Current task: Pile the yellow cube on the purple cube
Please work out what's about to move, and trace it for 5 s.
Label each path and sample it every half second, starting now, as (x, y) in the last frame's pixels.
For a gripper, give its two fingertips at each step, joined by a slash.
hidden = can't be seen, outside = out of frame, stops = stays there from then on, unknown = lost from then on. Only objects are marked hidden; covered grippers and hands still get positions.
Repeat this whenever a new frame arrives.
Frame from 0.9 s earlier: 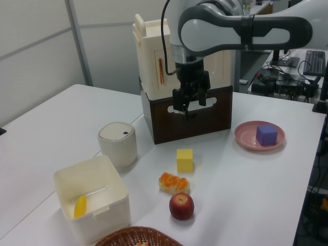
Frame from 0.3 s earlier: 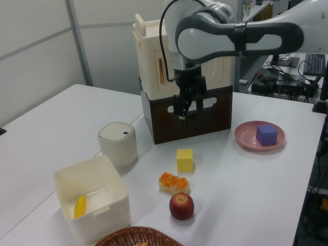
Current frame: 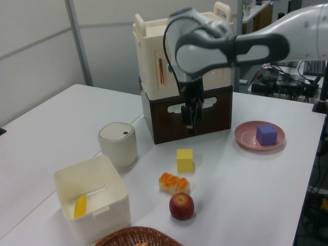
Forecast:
yellow cube: (185, 160) (185, 160) (185, 160) (186, 159) (187, 153) (207, 131) (244, 116) (266, 113) (271, 115) (272, 121) (272, 121)
gripper: (200, 118)/(192, 132) (188, 147)/(183, 162) (190, 145)/(186, 159) (189, 149)/(185, 163) (184, 153)/(178, 162) (204, 129)/(198, 136) (244, 112)/(241, 119) (268, 110)/(268, 116) (268, 114)/(268, 120) (268, 111)/(267, 119) (261, 97)/(260, 105)

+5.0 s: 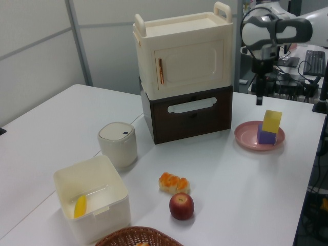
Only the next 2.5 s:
gripper: (259, 96)/(258, 105) (241, 100)/(237, 108) (215, 102)/(206, 112) (202, 99)/(188, 110) (202, 100)/(186, 111) (201, 100)/(183, 111)

